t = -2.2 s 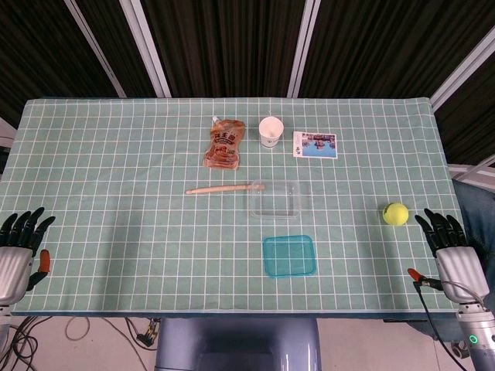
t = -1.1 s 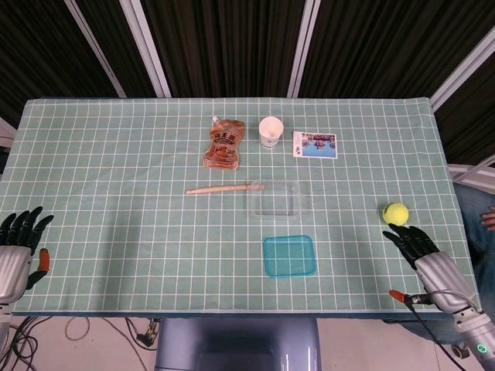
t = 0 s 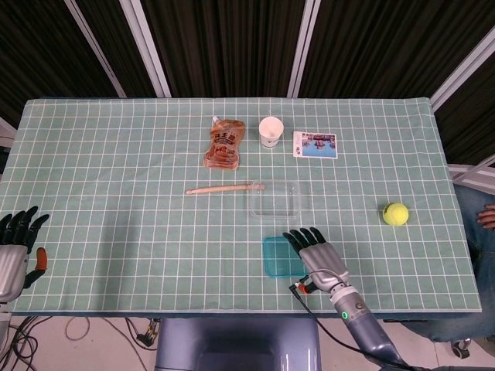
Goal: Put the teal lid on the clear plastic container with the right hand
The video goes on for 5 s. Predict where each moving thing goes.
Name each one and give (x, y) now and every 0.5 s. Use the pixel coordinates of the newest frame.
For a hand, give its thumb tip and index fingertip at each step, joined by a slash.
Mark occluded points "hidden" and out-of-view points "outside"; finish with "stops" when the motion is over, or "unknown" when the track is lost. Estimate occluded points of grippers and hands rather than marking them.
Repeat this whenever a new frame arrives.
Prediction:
right robot hand: (300, 288)/(284, 234) (288, 280)/(271, 228) (286, 279)/(268, 230) (289, 279)/(270, 230) stops

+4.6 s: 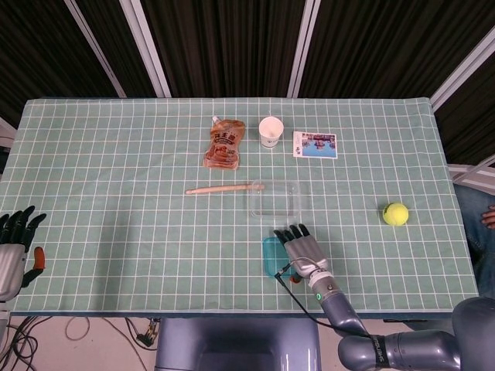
teal plastic lid: (289, 256) (289, 256) (289, 256) (288, 256) (286, 255) (289, 252) (303, 248) (322, 240) (321, 220) (301, 204) (284, 199)
right robot hand: (291, 279)/(275, 231) (291, 279)/(274, 230) (290, 279)/(273, 230) (289, 279)/(273, 230) (287, 278)/(272, 229) (290, 276)/(276, 227) (303, 273)/(289, 221) (325, 267)/(310, 211) (324, 245)/(308, 189) (304, 227)/(289, 175) (288, 222)/(274, 171)
human hand: (489, 207)/(483, 215) (485, 206)/(479, 214) outside outside outside outside (492, 232)/(486, 240) (492, 236)/(486, 245) (492, 232)/(487, 238) stops

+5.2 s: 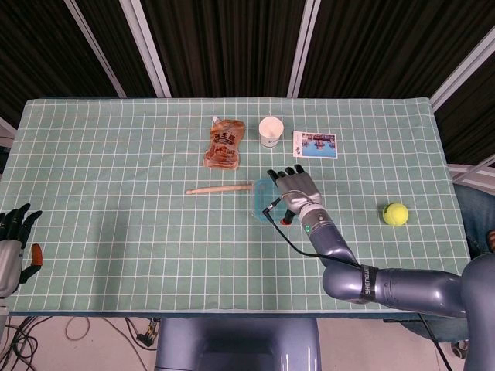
teal plastic lid: (279, 199) (275, 196) (271, 195) (270, 195) (273, 197) stops
right robot hand: (282, 222)/(268, 172) (276, 218)/(265, 168) (272, 218)/(260, 169) (271, 216)/(257, 169) (273, 218)/(260, 171) stops

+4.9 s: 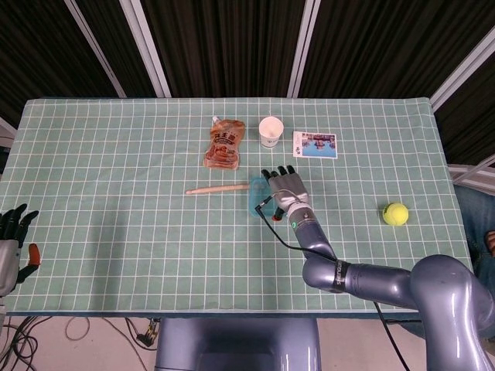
right robot hand: (274, 218)/(263, 171) (275, 217)/(263, 172) (276, 217)/(265, 171) (277, 216)/(266, 170) (282, 212)/(274, 167) (292, 207)/(292, 201) (295, 212)/(294, 206) (290, 215)/(288, 210) stops

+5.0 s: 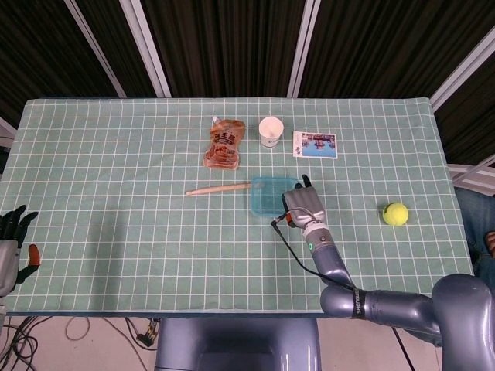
right robot hand: (288, 216)/(286, 213) (287, 215)/(286, 212) (285, 208)/(283, 204) (289, 188)/(288, 182) (285, 179)/(284, 173) (281, 181)/(281, 176) (281, 183)/(281, 179) (281, 183)/(281, 179) (281, 184)/(281, 180) (280, 185)/(280, 181) (274, 180)/(273, 175)

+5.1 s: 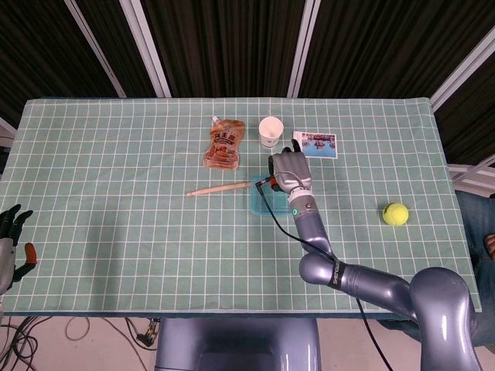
right robot hand: (272, 179)/(271, 174) (260, 180)/(259, 175) (257, 182)/(257, 178) (258, 182)/(258, 178) (260, 183)/(260, 179) (261, 184)/(261, 180) (261, 186)/(261, 181) (261, 187)/(261, 182) (261, 188)/(261, 183) (260, 189)/(259, 185) (258, 192)/(257, 187)
human hand: (492, 234)/(486, 240) (492, 235)/(486, 241) (492, 235)/(486, 241) outside outside outside outside (493, 222)/(483, 236) (493, 220)/(484, 232) stops

